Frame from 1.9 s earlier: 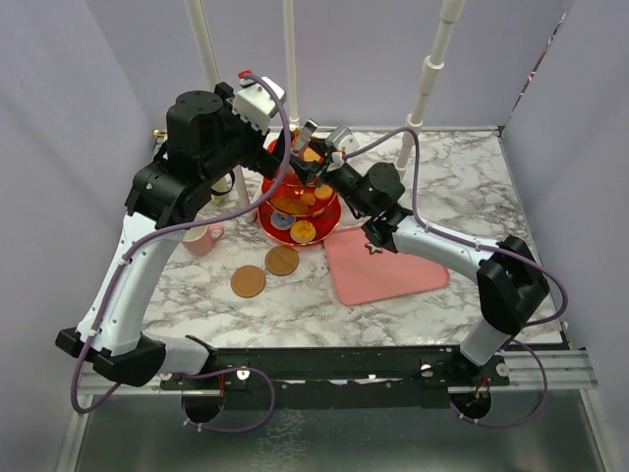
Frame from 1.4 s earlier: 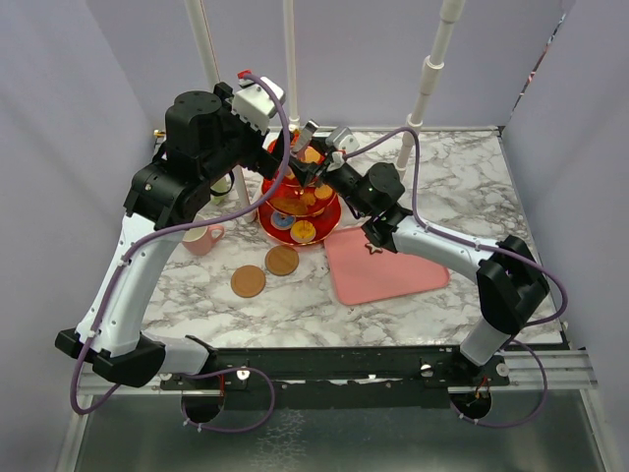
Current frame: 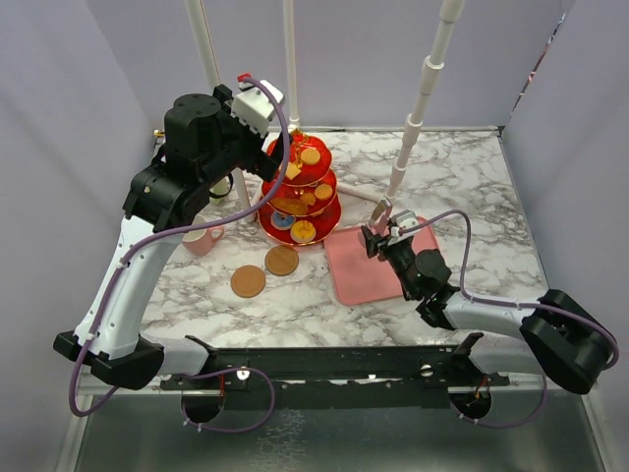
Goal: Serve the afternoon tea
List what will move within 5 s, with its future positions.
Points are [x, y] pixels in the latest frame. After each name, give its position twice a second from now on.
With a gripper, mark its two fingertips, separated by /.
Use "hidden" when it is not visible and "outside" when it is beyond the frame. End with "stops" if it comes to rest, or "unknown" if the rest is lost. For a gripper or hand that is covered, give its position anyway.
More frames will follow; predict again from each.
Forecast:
pink-tipped metal tongs: [378, 220] [379, 226] [383, 234] [387, 232] [378, 204] [370, 177] [344, 152] [326, 154] [342, 163] [379, 184] [409, 208]
robot's right gripper: [363, 225]/[382, 216] [365, 228]/[386, 221] [366, 231]/[390, 225] [372, 234]/[393, 231] [374, 234]/[391, 231] [363, 187]/[380, 181] [323, 150]/[339, 140] [307, 156]/[328, 142] [315, 155]/[337, 140] [370, 198]/[394, 190] [406, 206]/[430, 208]

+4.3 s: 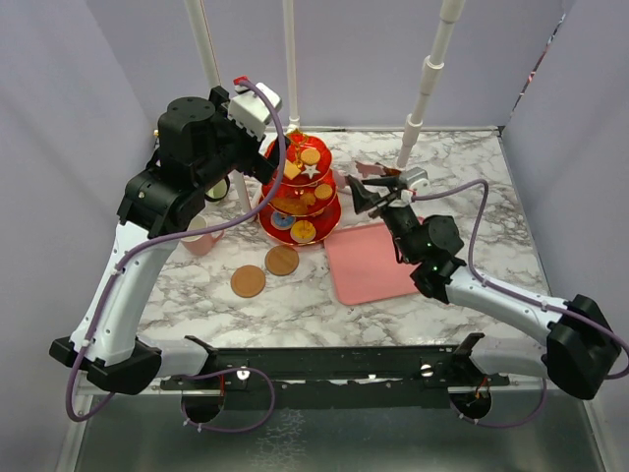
pink-tipped metal tongs: [368, 174] [397, 198] [415, 212] [416, 210] [417, 210] [419, 212] [419, 212] [413, 212] [404, 214] [396, 216] [388, 218]
robot's right gripper: [349, 175]/[373, 163] [396, 207]/[420, 206] [413, 206]/[436, 210] [410, 205]/[432, 210] [409, 204]/[432, 210] [413, 207]/[436, 216] [412, 209]/[434, 217] [402, 210]/[421, 214] [391, 211]/[412, 214] [385, 213]/[405, 215] [375, 219]/[396, 221]

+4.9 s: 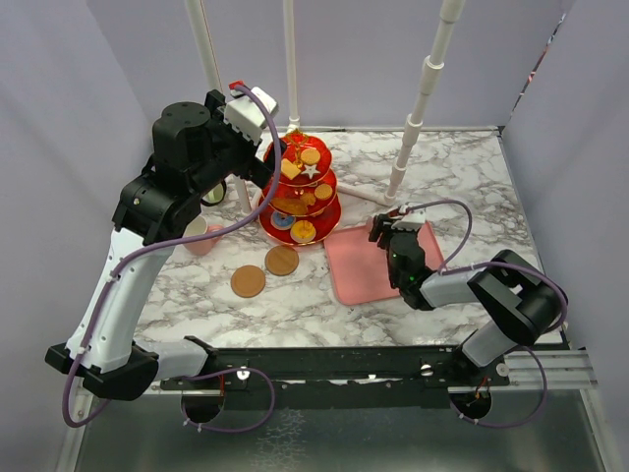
pink-tipped metal tongs: [388, 218] [388, 221] [395, 226] [377, 226] [357, 230] [348, 280] [344, 294] [344, 294] [345, 294] [346, 288] [348, 257]
small yellow biscuit: hidden hidden [374, 243] [366, 241] [355, 239] stops
robot's left gripper: [242, 123]/[281, 153] [242, 123]/[281, 153] [242, 123]/[281, 154] [242, 124]/[280, 154] [241, 124]/[279, 154] [241, 125]/[280, 156] [277, 191]/[293, 230] [310, 261]/[293, 295] [325, 285]/[310, 299] [326, 294]/[322, 297] [335, 289]/[334, 289]
robot's right gripper: [375, 218]/[396, 220] [377, 219]/[394, 221] [384, 227]/[399, 227] [377, 231]/[400, 230] [372, 236]/[395, 233] [370, 240]/[391, 236] [353, 259]/[371, 253] [350, 274]/[366, 268] [369, 267]/[386, 263] [376, 263]/[395, 261] [375, 243]/[403, 234]

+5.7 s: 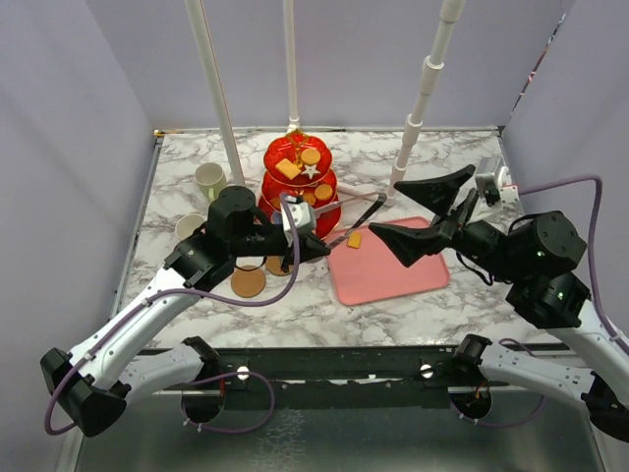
pink-tipped metal tongs: [351, 213] [333, 208] [320, 204] [327, 205] [327, 205] [329, 205] [337, 207] [356, 215] [368, 220] [363, 222] [360, 225]
robot's left gripper: [332, 251]/[332, 252] [314, 247]/[314, 248] [314, 244]/[314, 244] [319, 241]/[319, 242] [320, 240]/[320, 240] [321, 241]/[321, 242] [319, 215]/[323, 248] [283, 149]/[311, 190] [263, 126]/[297, 160] [249, 139]/[283, 170] [248, 143]/[282, 174]
robot's right gripper: [369, 223]/[391, 185] [336, 219]/[356, 181] [325, 228]/[326, 192] [324, 233]/[319, 193] [322, 229]/[316, 194] [318, 231]/[313, 196] [322, 218]/[324, 192] [346, 225]/[362, 205] [354, 221]/[375, 210] [343, 231]/[366, 222] [347, 226]/[366, 222]

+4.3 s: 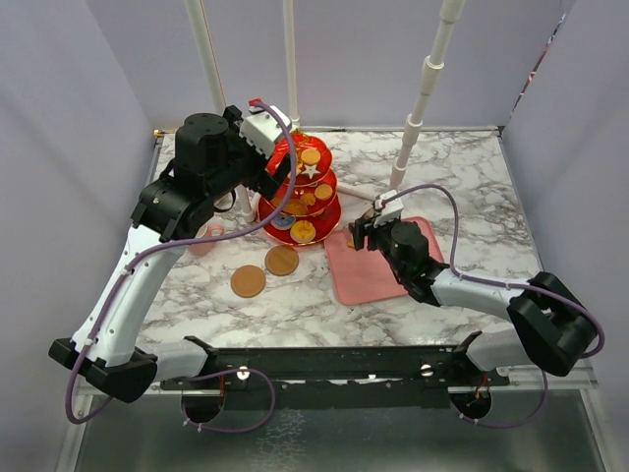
pink-tipped metal tongs: [366, 220] [360, 225] [360, 224] [357, 226] [355, 224] [358, 211] [355, 187] [334, 136] [323, 126] [316, 126] [345, 134]
small yellow biscuit: [354, 239] [352, 240] [349, 241] hidden hidden hidden hidden [319, 138] [312, 140] [303, 143] [303, 144]
robot's left gripper: [253, 139]/[287, 169] [249, 142]/[282, 173] [247, 143]/[281, 173] [246, 143]/[281, 172] [247, 145]/[283, 173] [252, 150]/[288, 174] stops
robot's right gripper: [351, 223]/[373, 214] [345, 229]/[368, 222] [348, 225]/[363, 221] [341, 230]/[363, 225] [342, 227]/[358, 224] [348, 229]/[363, 225] [348, 170]/[364, 166] [324, 117]/[340, 111] [309, 115]/[324, 108] [299, 120]/[321, 110] [311, 118]/[334, 108]

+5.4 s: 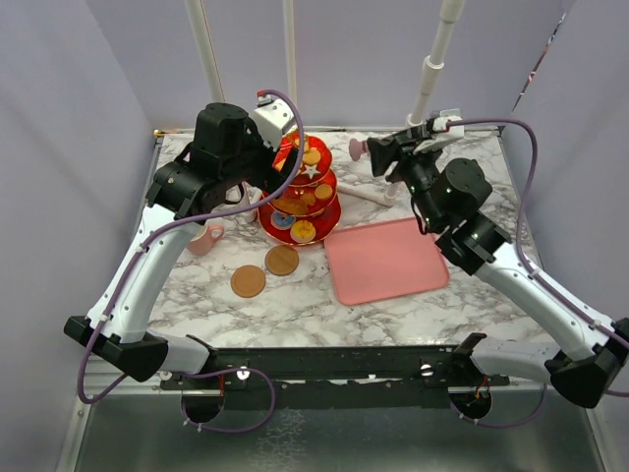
pink-tipped metal tongs: [383, 146] [386, 228] [388, 248] [392, 253] [391, 255] [385, 254] [383, 254] [392, 252] [404, 251] [434, 248] [448, 246]
pink tray: [386, 261] [386, 261] [386, 261] [386, 261] [386, 261] [386, 261] [386, 261] [399, 260] [416, 259] [434, 254] [439, 252]
robot's right gripper: [369, 139]/[391, 135] [379, 232]/[397, 238] [380, 238]/[394, 250] [384, 249]/[397, 267] [380, 241]/[398, 268] [341, 239]/[373, 248] [325, 260]/[346, 255] [325, 265]/[332, 263] [359, 264]/[362, 264] [399, 245]/[402, 245] [361, 239]/[374, 238]

